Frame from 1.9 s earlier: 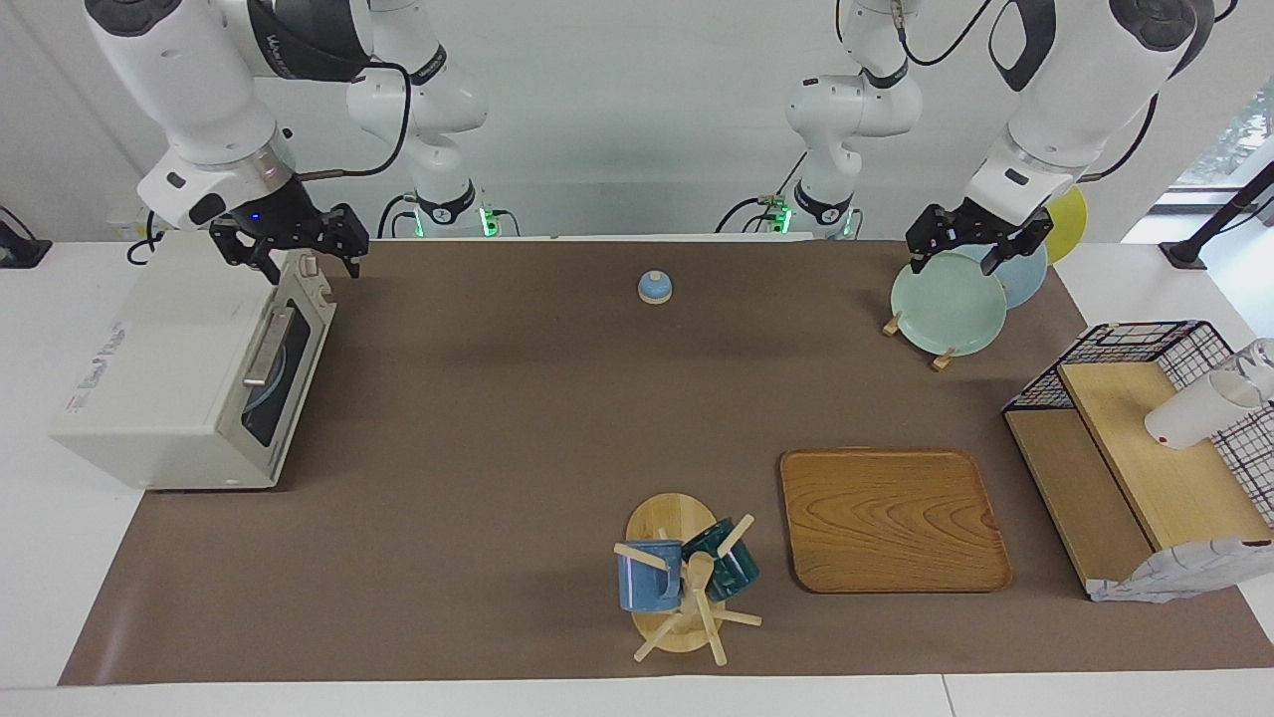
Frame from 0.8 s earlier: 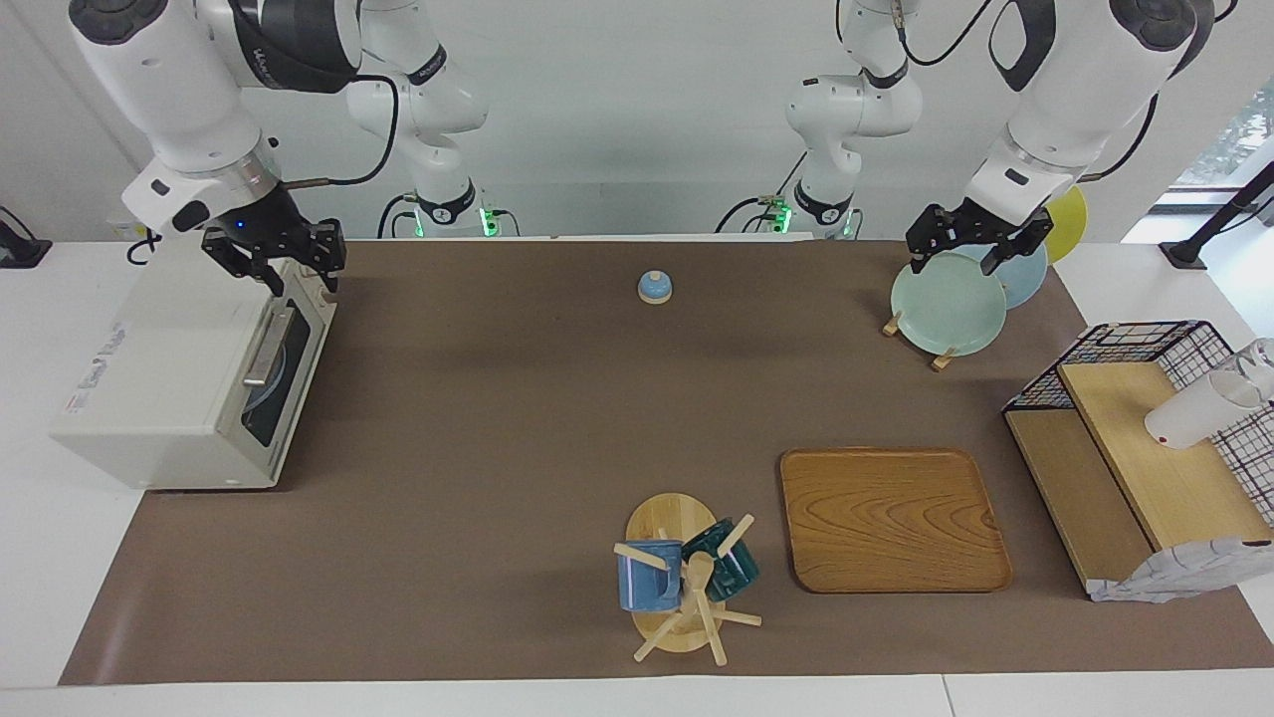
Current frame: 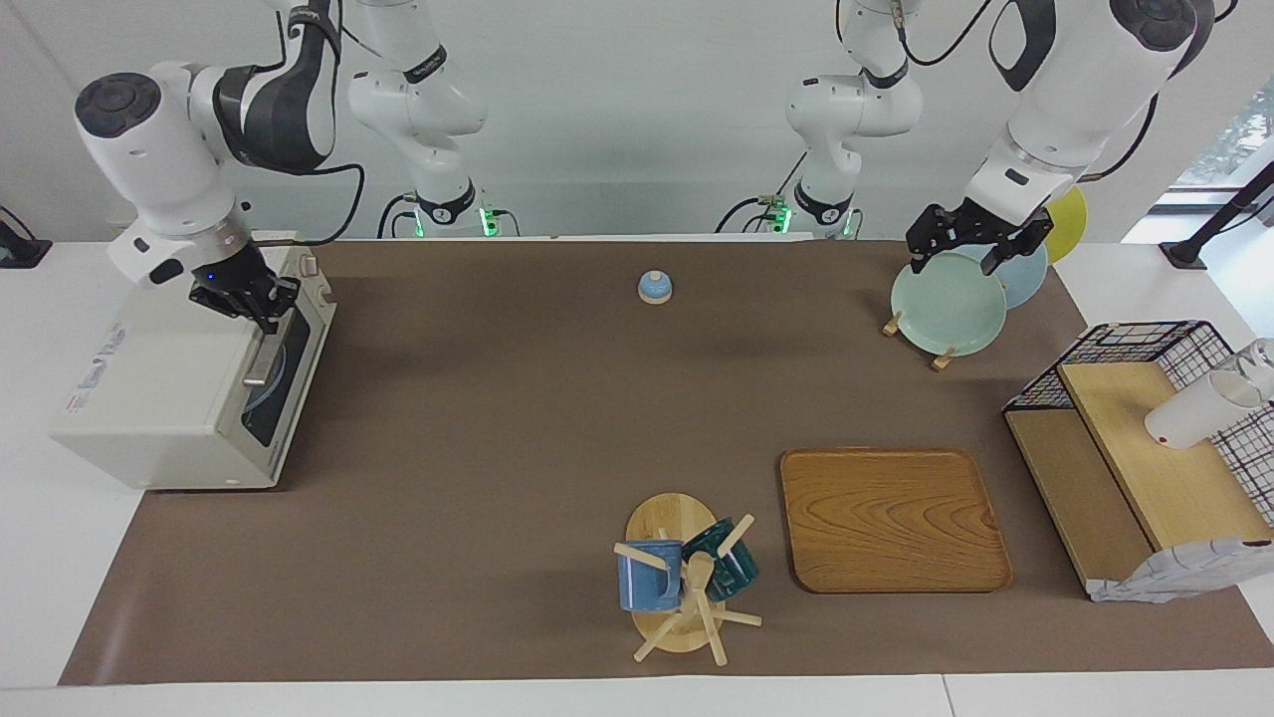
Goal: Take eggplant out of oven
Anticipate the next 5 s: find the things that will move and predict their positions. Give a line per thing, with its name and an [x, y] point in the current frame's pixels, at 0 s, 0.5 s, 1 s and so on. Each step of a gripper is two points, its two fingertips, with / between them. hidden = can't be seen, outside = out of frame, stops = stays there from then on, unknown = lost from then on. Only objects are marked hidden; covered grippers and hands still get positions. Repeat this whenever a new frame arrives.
toaster oven door: [283, 380] [283, 381] [301, 385] [333, 395] [346, 402] stops
light blue plate: hidden hidden [265, 372] [268, 373] [280, 374] [288, 376] [289, 376] [297, 378] [362, 381] [510, 363] [633, 375]
dark purple eggplant: hidden hidden hidden [249, 380] [268, 380] [269, 380] [269, 380] [284, 380] [373, 365] [515, 354] [637, 365]
robot's right gripper: [271, 329]/[271, 329] [265, 336]/[266, 336] [325, 351]/[326, 351] [393, 404]/[394, 404] [414, 410]/[414, 410] [391, 379]/[413, 379] [334, 370]/[371, 370] [340, 381]/[359, 380] [416, 357]/[418, 356] [565, 340]/[566, 339] [678, 363]/[680, 363]

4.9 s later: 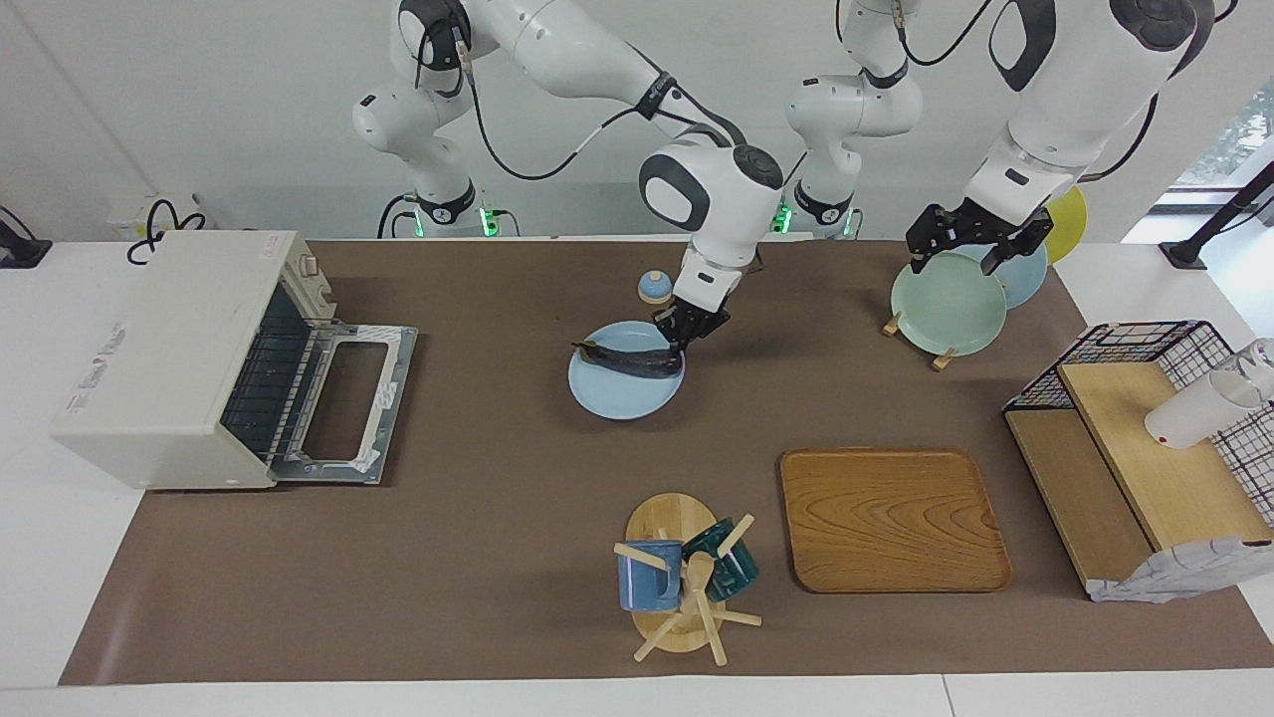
toaster oven door: [346, 402] [346, 402] [346, 402] [346, 402] [346, 402] [346, 402] [346, 402] [344, 400] [327, 393] [291, 381] [283, 380]
light blue plate: [627, 370] [657, 393] stops
dark purple eggplant: [631, 361] [661, 385] [667, 388] [667, 388] [667, 388] [667, 388] [667, 388] [667, 388] [667, 388] [667, 388] [687, 388]
robot's left gripper: [920, 268]/[985, 269] [920, 268]/[985, 269] [920, 268]/[985, 269] [920, 268]/[985, 269] [890, 286]/[947, 272] [806, 351]/[840, 318] [717, 420]/[734, 377] [682, 425]/[690, 381] [672, 423]/[678, 380] [668, 413]/[672, 391] [680, 410]/[684, 395]
robot's right gripper: [673, 354]/[675, 353] [704, 381]/[705, 381] [701, 383]/[721, 379] [611, 381]/[612, 381] [455, 405]/[456, 405] [433, 411]/[434, 411] [415, 412]/[415, 412] [403, 408]/[403, 408] [387, 390]/[387, 390] [297, 348]/[298, 348] [290, 308]/[292, 308]

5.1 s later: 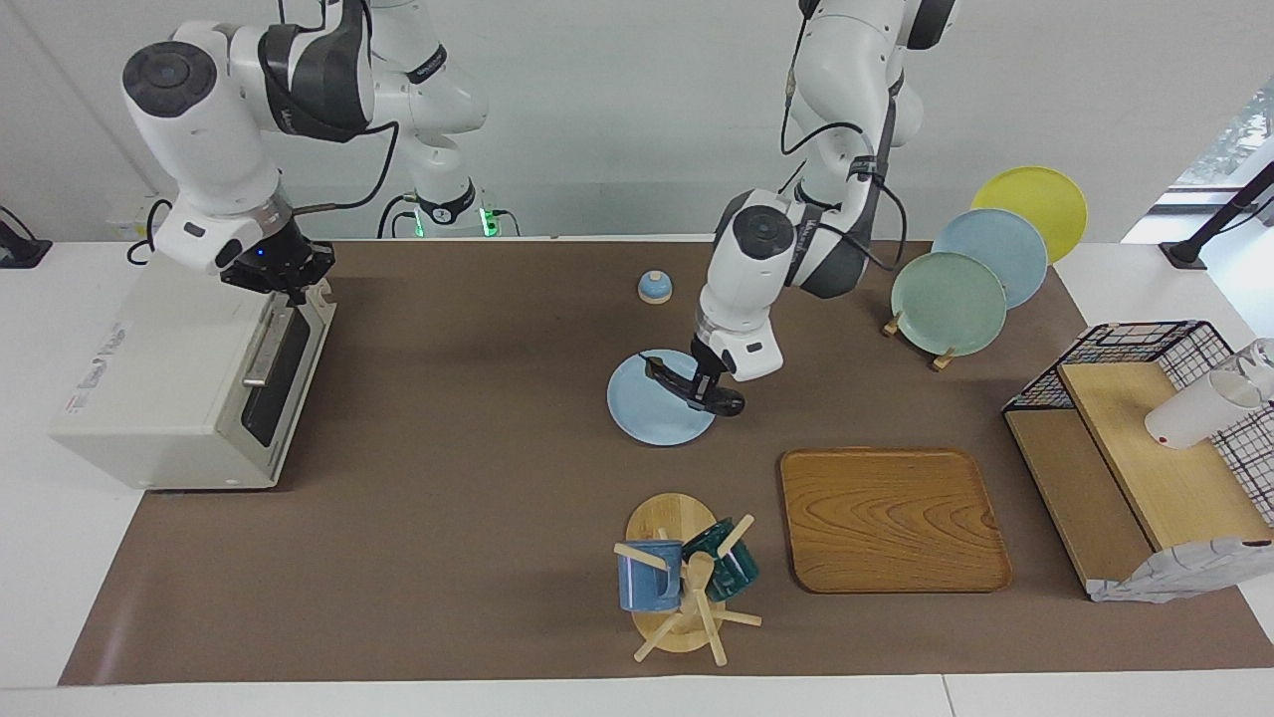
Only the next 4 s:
dark purple eggplant: [695, 388] [813, 411] [868, 452] [879, 487] [876, 497] stops
robot's left gripper: [698, 410]/[703, 395] [808, 428]/[822, 418] [872, 452]/[890, 448] [866, 501]/[884, 497] [863, 504]/[885, 500] [866, 495]/[919, 487] [918, 396]/[976, 387] [927, 299]/[989, 291] [916, 276]/[975, 269]
robot's right gripper: [299, 298]/[301, 298] [317, 294]/[330, 292] [284, 294]/[350, 285] [281, 292]/[351, 283] [270, 280]/[342, 274] stops

